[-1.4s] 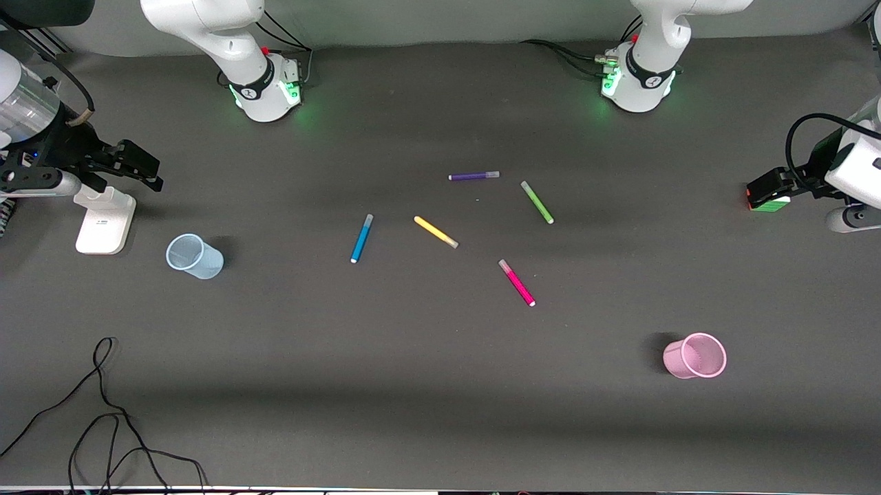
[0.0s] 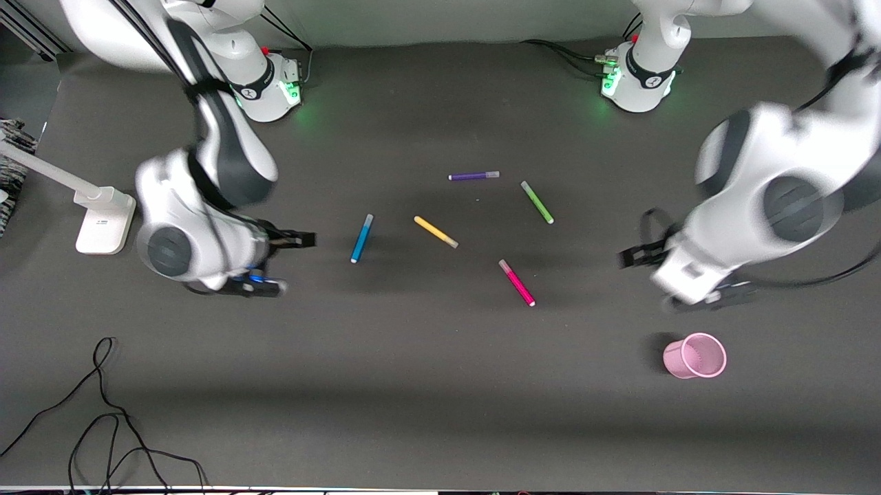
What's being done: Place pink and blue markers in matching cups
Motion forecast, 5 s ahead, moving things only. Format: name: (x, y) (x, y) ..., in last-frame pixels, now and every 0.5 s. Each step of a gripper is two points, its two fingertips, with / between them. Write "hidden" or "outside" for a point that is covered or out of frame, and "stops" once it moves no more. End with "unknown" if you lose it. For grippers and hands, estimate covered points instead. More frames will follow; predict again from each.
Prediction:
blue marker: (362, 238) (362, 238) (362, 238) (362, 238) (364, 239) (340, 238) (263, 248) (209, 255) (181, 257) stops
pink marker: (518, 283) (518, 283) (518, 283) hidden hidden (588, 285) (658, 293) (701, 307) (710, 321) (706, 323) (700, 336)
robot's left gripper: (631, 261)/(680, 254) (522, 286)/(555, 263) (500, 286)/(523, 263) (498, 280)/(514, 264) (506, 275)/(511, 270) (546, 278)/(552, 272) (651, 279)/(657, 273) (704, 306)/(706, 300) (705, 313)/(705, 307) stops
robot's right gripper: (270, 235)/(310, 237) (317, 232)/(352, 241) (333, 233)/(364, 245) (346, 240)/(368, 249) (356, 246)/(362, 248) (339, 246)/(345, 248) (262, 248)/(270, 250) (161, 268)/(170, 267) (173, 260)/(181, 258) (163, 257)/(181, 254) (131, 248)/(175, 240)

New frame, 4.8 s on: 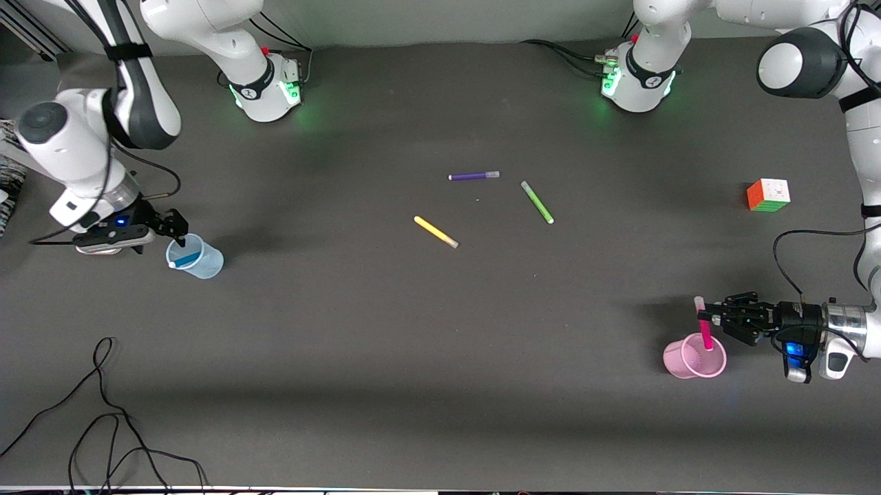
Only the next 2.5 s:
pink marker: (703, 325) (692, 357) stops
robot's left gripper: (699, 314)/(700, 309) (699, 317)/(701, 307) (702, 315)/(714, 299) (724, 282)/(771, 274) (745, 227)/(800, 219) (739, 217)/(794, 209)
robot's right gripper: (143, 251)/(181, 245) (121, 229)/(168, 220) (112, 189)/(166, 179) (125, 216)/(179, 209) (106, 223)/(160, 219) (104, 223)/(158, 218)

